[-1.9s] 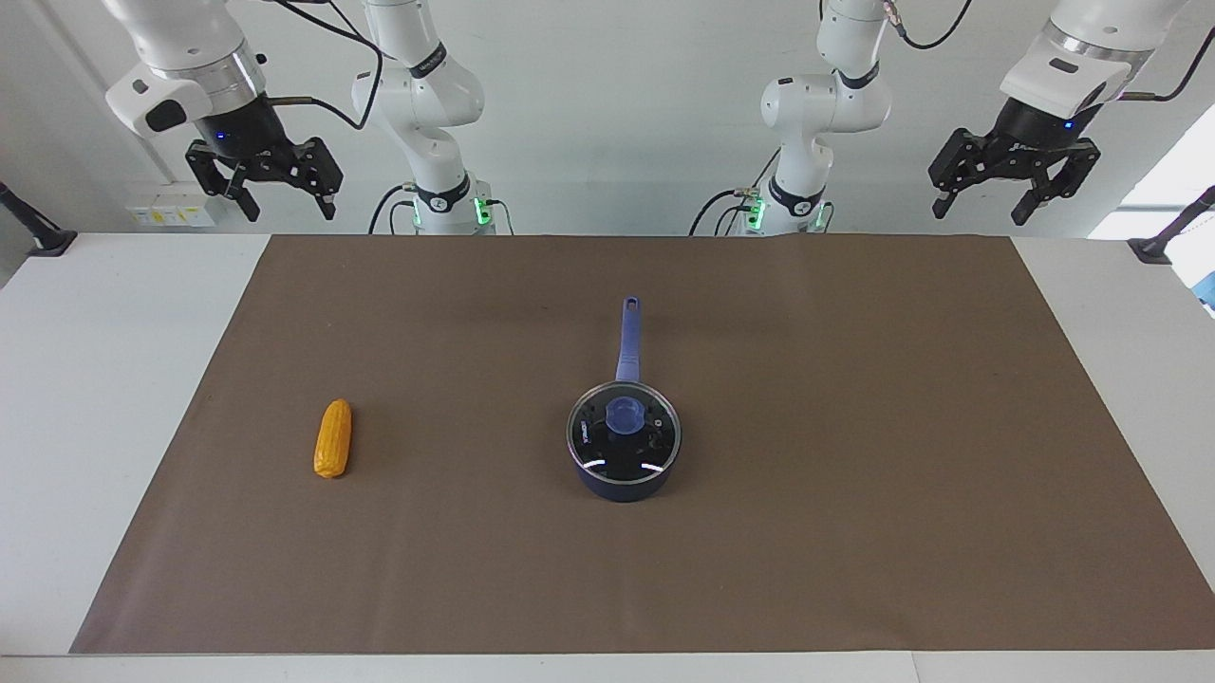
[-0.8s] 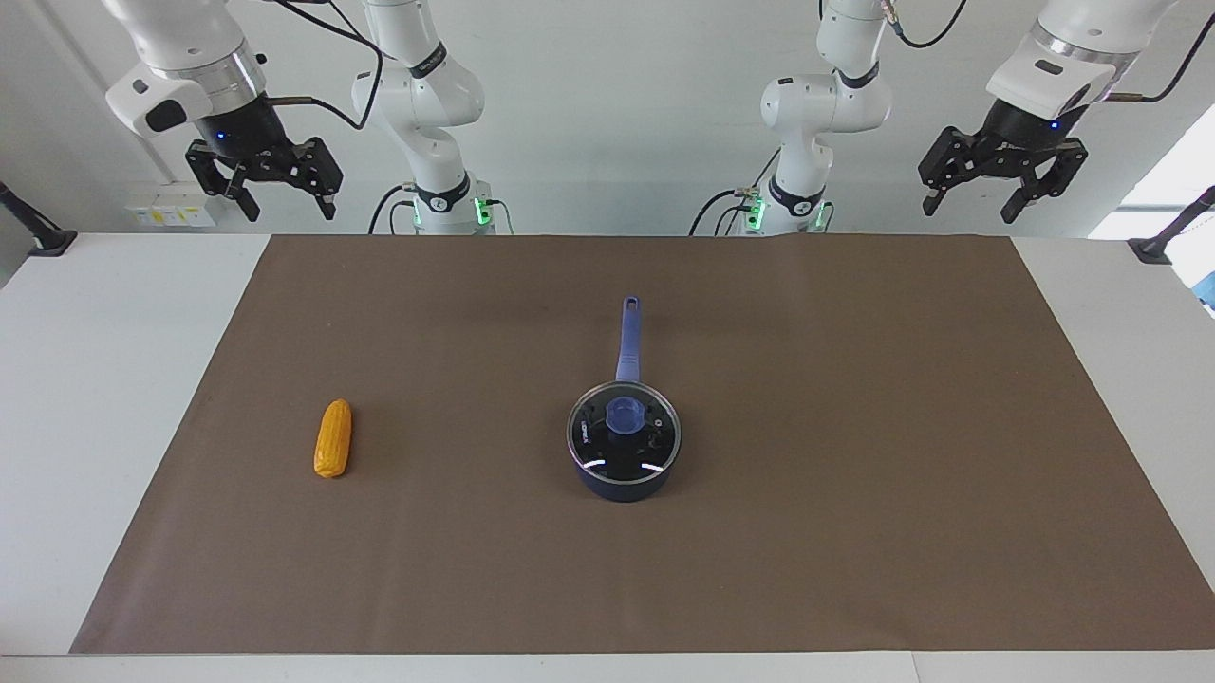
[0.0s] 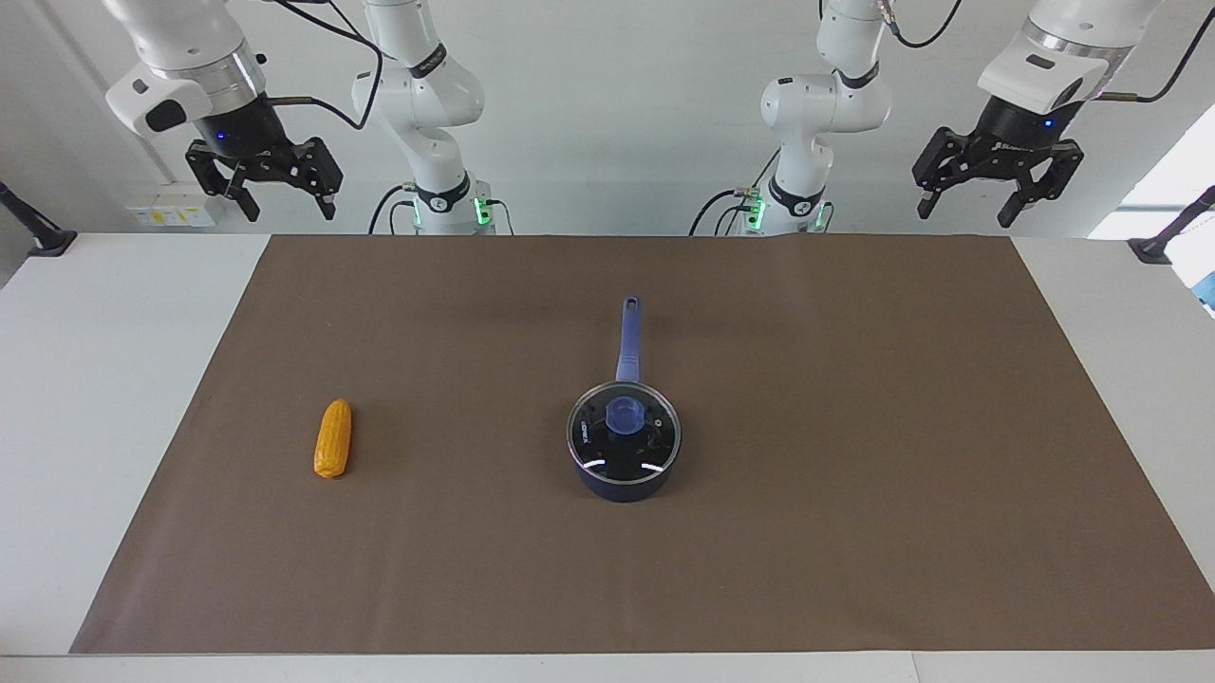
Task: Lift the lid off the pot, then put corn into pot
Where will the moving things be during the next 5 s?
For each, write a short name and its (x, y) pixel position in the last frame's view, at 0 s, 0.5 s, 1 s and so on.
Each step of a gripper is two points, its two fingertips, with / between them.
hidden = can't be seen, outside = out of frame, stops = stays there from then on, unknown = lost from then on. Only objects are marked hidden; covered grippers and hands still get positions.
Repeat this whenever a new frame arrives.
yellow corn cob: (332, 438) (332, 438) (332, 438) (332, 438) (332, 438) (332, 438) (334, 438) (326, 440) (312, 419) (309, 393) (352, 378)
glass lid with blue knob: (623, 431) (623, 431) (623, 431) (623, 431) (623, 431) (623, 431) (623, 431) (623, 431) (623, 431) (625, 424) (668, 418)
robot's left gripper: (927, 214)/(1003, 221) (848, 251)/(923, 263) (743, 303)/(812, 314) (658, 357)/(722, 361) (625, 389)/(686, 392) (597, 410)/(656, 411) (599, 416)/(658, 417) (597, 419)/(654, 420) (607, 425)/(644, 425) (605, 420)/(644, 421) (639, 401)/(680, 401)
robot's right gripper: (257, 216)/(327, 215) (260, 217)/(331, 215) (274, 305)/(341, 304) (283, 422)/(345, 423) (293, 453)/(351, 455) (298, 456)/(353, 459) (312, 459)/(353, 460) (312, 462)/(337, 462) (298, 447)/(325, 446) (284, 407)/(313, 406) (333, 403)/(362, 402)

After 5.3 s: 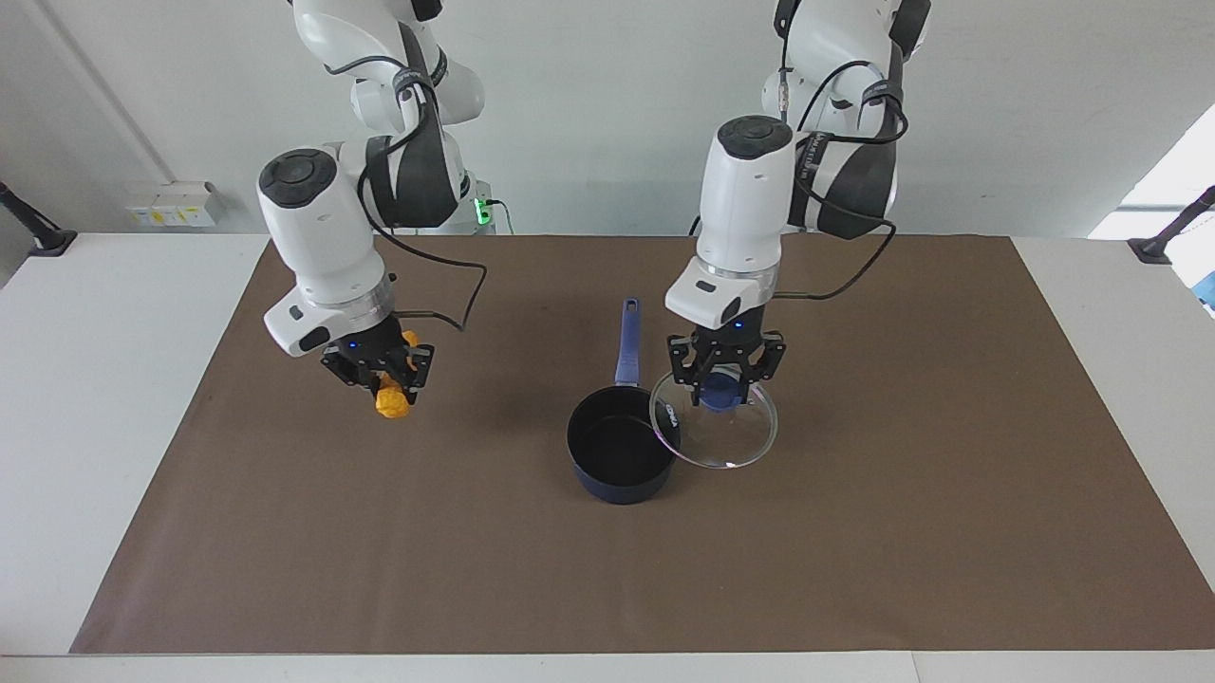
yellow corn cob: (399, 376) (491, 366) (565, 410) (610, 434) (620, 439) (626, 439) (622, 443) stops
glass lid with blue knob: (714, 417) (806, 438) (870, 449) (904, 455) stops
robot's left gripper: (699, 402)/(740, 400) (796, 425)/(835, 425) (867, 436)/(905, 437) (896, 449)/(934, 452) (900, 452)/(937, 455) (899, 453)/(937, 456) (899, 442)/(958, 447) (922, 386)/(992, 392) (932, 259)/(1009, 266) (920, 225)/(994, 229) (922, 221)/(996, 224)
robot's right gripper: (384, 398)/(411, 399) (476, 388)/(502, 392) (548, 432)/(573, 438) (601, 453)/(626, 458) (605, 460)/(630, 465) (616, 455)/(640, 459) (605, 456)/(639, 460) (591, 442)/(649, 450) (488, 381)/(553, 388) (357, 311)/(429, 316) (266, 232)/(340, 234)

